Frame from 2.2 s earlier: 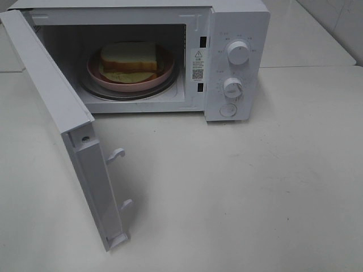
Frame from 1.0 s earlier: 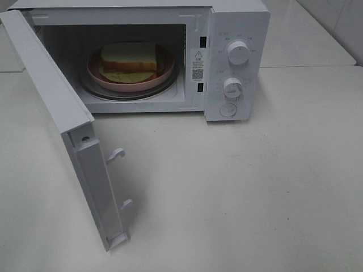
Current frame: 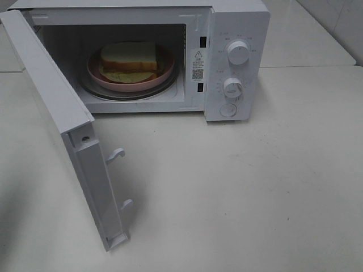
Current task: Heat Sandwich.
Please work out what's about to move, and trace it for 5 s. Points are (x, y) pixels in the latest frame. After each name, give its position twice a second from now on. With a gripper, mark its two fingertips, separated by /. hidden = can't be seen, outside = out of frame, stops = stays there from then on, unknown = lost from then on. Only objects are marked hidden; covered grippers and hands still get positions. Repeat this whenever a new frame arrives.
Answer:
white microwave door: (61, 121) (61, 121) (61, 121) (66, 119) (88, 108) (108, 90) (112, 76) (114, 69) stops
left gripper: outside outside outside (11, 89)/(13, 92) (57, 92)/(60, 96) (93, 81)/(96, 84) (125, 64)/(129, 65) (155, 61)/(161, 62) (167, 60)/(172, 62) (162, 65)/(167, 67) (143, 89)/(149, 88)

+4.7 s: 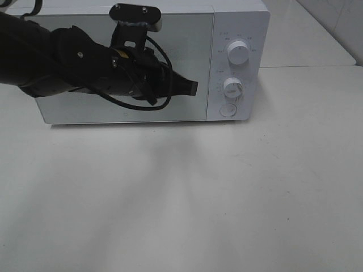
left gripper: (160, 67)/(165, 69) (132, 103)/(138, 101) (104, 140)/(111, 134) (87, 162)/(95, 153) outside outside outside outside outside outside outside

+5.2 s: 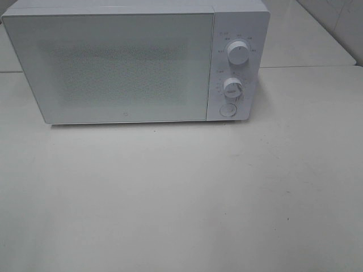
right gripper: outside outside outside outside outside outside outside (313, 59)/(335, 50) (279, 76)/(303, 72) (251, 92)/(279, 93) (238, 99)/(269, 101)

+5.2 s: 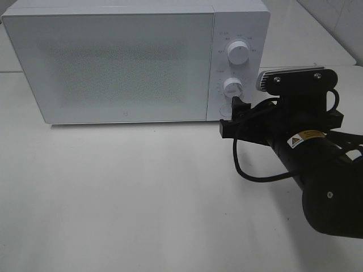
right gripper: (235, 100)/(267, 101) (232, 94)/(264, 95) (222, 90)/(255, 91) (216, 86)/(250, 87) (211, 84)/(246, 86) (219, 86)/(243, 87) (223, 87)/(242, 89) (223, 87)/(242, 89) (226, 83)/(239, 93) (233, 79)/(232, 96) (237, 79)/(229, 96)

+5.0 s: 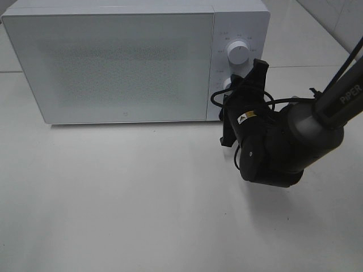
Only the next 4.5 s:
right gripper: (237, 79)/(229, 96) (237, 79)/(229, 96) (237, 79)/(229, 96) (234, 81)/(225, 108) (230, 82)/(229, 115) (222, 78)/(235, 115) (230, 105)/(241, 134) (243, 138)/(247, 156) outside outside

